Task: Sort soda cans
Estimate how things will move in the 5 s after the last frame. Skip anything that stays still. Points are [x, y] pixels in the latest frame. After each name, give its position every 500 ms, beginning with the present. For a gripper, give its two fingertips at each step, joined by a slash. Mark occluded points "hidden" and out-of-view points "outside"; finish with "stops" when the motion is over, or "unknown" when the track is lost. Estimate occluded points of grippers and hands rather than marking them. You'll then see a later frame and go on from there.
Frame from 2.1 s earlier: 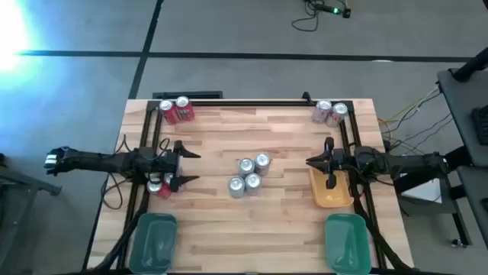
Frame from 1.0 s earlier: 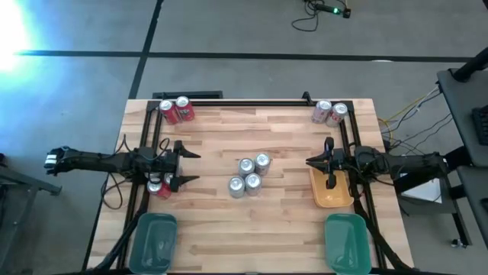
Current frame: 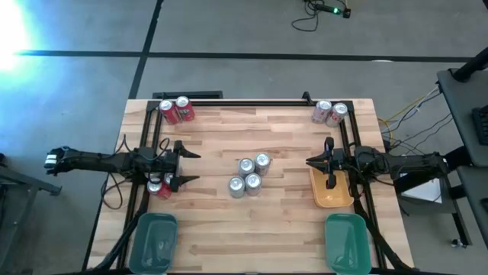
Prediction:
left gripper: [201, 157]/[200, 176] [195, 147]/[190, 167] [193, 137]/[188, 156] [202, 123]/[204, 141] [174, 116]/[169, 133] [174, 146]/[163, 162] [170, 165]/[154, 180] [161, 152]/[147, 164] [159, 149]/[141, 156] [160, 152]/[142, 158] [164, 155]/[148, 164]

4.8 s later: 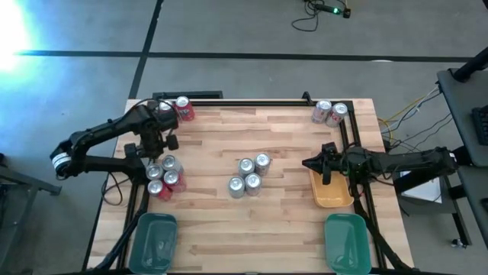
left gripper: [163, 153]/[147, 162] [166, 157]/[150, 167] [169, 161]/[151, 169] [164, 151]/[149, 160] [168, 145]/[156, 155] [173, 141]/[164, 150] [177, 145]/[169, 155] [177, 164]/[167, 176] [175, 194]/[162, 203] [173, 223]/[157, 230] [172, 234]/[153, 238]
right gripper: [301, 160]/[302, 163] [301, 162]/[302, 165] [301, 163]/[302, 166] [301, 163]/[302, 166] [301, 163]/[302, 166] [301, 163]/[302, 166] [302, 159]/[301, 164] [304, 152]/[301, 161] [305, 146]/[302, 158] stops

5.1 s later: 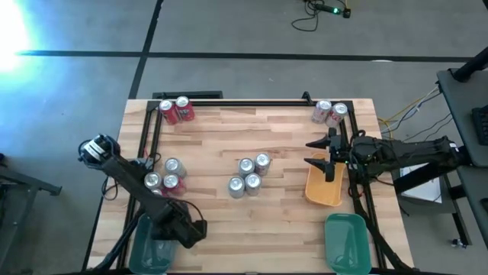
dark teal plastic bin: [153, 244] [150, 244] [153, 244] [153, 244] [159, 250] [183, 224] [192, 153] [194, 124] [208, 128] [210, 132] [213, 132]
left gripper: [172, 235]/[152, 238] [169, 239]/[152, 238] [162, 239]/[145, 241] [155, 239]/[146, 241] [161, 243]/[156, 245] [174, 226]/[171, 228] [182, 149]/[181, 152] [191, 117]/[190, 120] [205, 117]/[205, 121] [208, 120]/[209, 124] [209, 120]/[214, 126]
right gripper: [305, 144]/[303, 159] [305, 144]/[303, 159] [305, 144]/[303, 159] [306, 145]/[303, 159] [308, 138]/[307, 153] [305, 134]/[303, 149] [289, 139]/[287, 157] [284, 146]/[283, 160] [280, 150]/[277, 164] [276, 151]/[273, 166] [276, 154]/[273, 169]

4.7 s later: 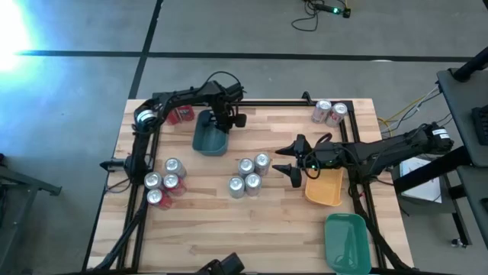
orange plastic bin: [325, 180] [325, 180] [325, 180] [326, 180] [324, 180] [318, 175] [293, 147] [268, 118] [261, 121] [257, 123] [256, 124]
left gripper: [210, 121]/[211, 125] [208, 119]/[216, 126] [208, 119]/[212, 130] [209, 119]/[203, 135] [207, 123]/[201, 141] [205, 126]/[201, 145] [210, 126]/[204, 145] [214, 126]/[208, 145] [202, 123]/[201, 140] [200, 124]/[201, 138] [204, 128]/[205, 142]
right gripper: [274, 152]/[271, 167] [277, 155]/[274, 170] [292, 160]/[289, 178] [314, 166]/[311, 187] [313, 176]/[312, 190] [303, 180]/[304, 184] [279, 150]/[279, 154] [254, 121]/[254, 125] [246, 123]/[246, 127] [244, 116]/[246, 124] [251, 112]/[255, 123]

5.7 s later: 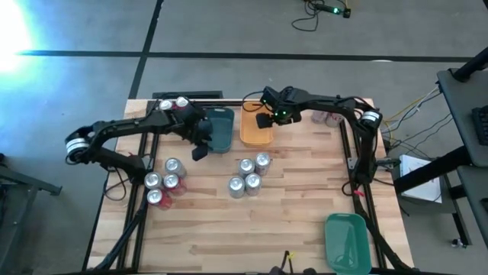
left gripper: [213, 133]/[212, 150] [212, 132]/[210, 149] [211, 132]/[208, 148] [210, 131]/[207, 147] [208, 133]/[205, 149] [207, 133]/[204, 149] [207, 133]/[204, 149] [212, 134]/[210, 148] [218, 134]/[216, 146] [226, 127]/[222, 137] [229, 132]/[225, 142]
right gripper: [268, 115]/[273, 124] [267, 119]/[272, 126] [266, 123]/[271, 129] [265, 127]/[270, 131] [264, 129]/[269, 133] [264, 130]/[269, 134] [264, 124]/[272, 129] [277, 143]/[285, 153] [293, 169]/[301, 184] [316, 225]/[329, 237] [321, 245]/[328, 249]

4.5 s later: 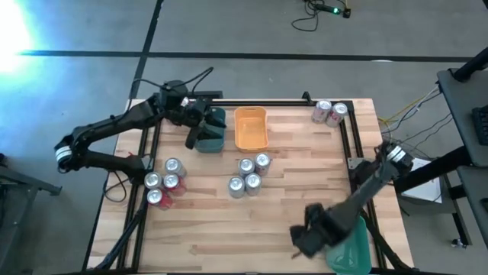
green plastic bin: [347, 244] [341, 247] [337, 235] [341, 207] [331, 207] [328, 208] [327, 208] [333, 211] [339, 215] [339, 216] [327, 185]
left gripper: [226, 127]/[222, 137] [229, 132]/[225, 142] [226, 131]/[220, 141] [219, 124]/[215, 134] [216, 124]/[212, 134] [214, 124]/[210, 134] [214, 125]/[210, 135] [214, 125]/[210, 136] [214, 126]/[210, 136] [212, 124]/[209, 134] [210, 119]/[207, 128]
right gripper: [316, 225]/[329, 237] [321, 245]/[328, 249] [323, 230]/[327, 233] [324, 204]/[328, 207] [316, 202]/[320, 205] [314, 201]/[318, 205] [315, 198]/[321, 205] [317, 204]/[325, 209] [319, 209]/[329, 214] [319, 212]/[325, 214] [307, 180]/[311, 182]

